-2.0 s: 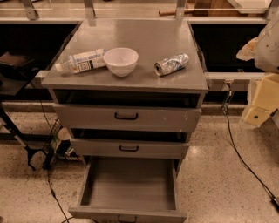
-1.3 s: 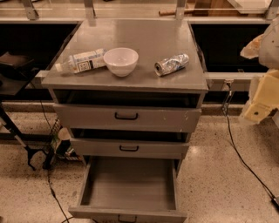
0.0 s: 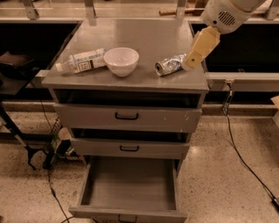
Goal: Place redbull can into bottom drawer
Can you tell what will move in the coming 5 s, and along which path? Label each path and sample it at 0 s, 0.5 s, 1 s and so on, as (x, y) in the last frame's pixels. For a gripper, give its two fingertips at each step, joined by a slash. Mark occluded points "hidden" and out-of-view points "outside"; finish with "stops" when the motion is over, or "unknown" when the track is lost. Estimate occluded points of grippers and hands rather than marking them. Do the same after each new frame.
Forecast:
robot gripper with yellow fingers: (187, 68)/(194, 43) (181, 70)/(186, 43) (179, 75)/(180, 46) (179, 75)/(180, 47) (177, 77)/(177, 49) (180, 79)/(177, 51) (181, 79)/(177, 52) (179, 79)/(174, 53) (175, 81)/(169, 54) (174, 82)/(167, 55) (170, 82)/(162, 61)

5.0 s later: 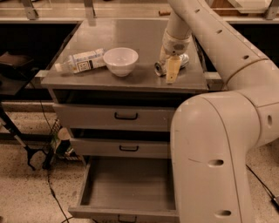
silver and blue Red Bull can: (172, 65) (174, 65) (181, 64) (188, 61) (184, 56) (174, 52) (159, 52) (160, 56) (164, 66) (165, 89) (165, 112)
robot gripper with yellow fingers: (170, 82)/(162, 61) (169, 79)/(163, 61) (172, 74)/(167, 60) (178, 72)/(173, 58) (173, 67)/(168, 52) (161, 61)/(158, 47) (147, 59)/(144, 45) (148, 63)/(145, 49) (153, 73)/(150, 57) (153, 96)/(152, 79) (153, 119)/(152, 101)

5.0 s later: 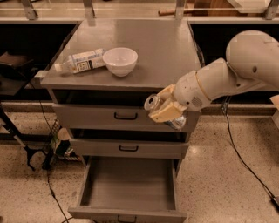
silver and blue Red Bull can: (165, 112) (155, 131) (144, 146) (145, 145) (145, 146) (150, 159) (155, 171) (154, 178) (153, 183) (152, 187) (153, 191)
robot gripper with yellow fingers: (153, 119)/(152, 101) (142, 138)/(143, 121) (133, 152)/(134, 136) (133, 150)/(135, 135) (133, 152)/(134, 136) (139, 164)/(140, 150) (145, 176)/(146, 162) (145, 183)/(146, 170) (145, 188)/(145, 175) (145, 192)/(145, 180) (146, 195)/(146, 183)

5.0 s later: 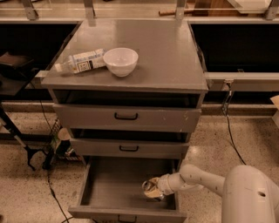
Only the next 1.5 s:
silver and blue Red Bull can: (153, 191) (155, 193) (156, 196) (157, 197)
robot gripper with yellow fingers: (146, 195)/(146, 183) (148, 198)/(148, 186) (149, 202)/(150, 186) (150, 206)/(152, 186)

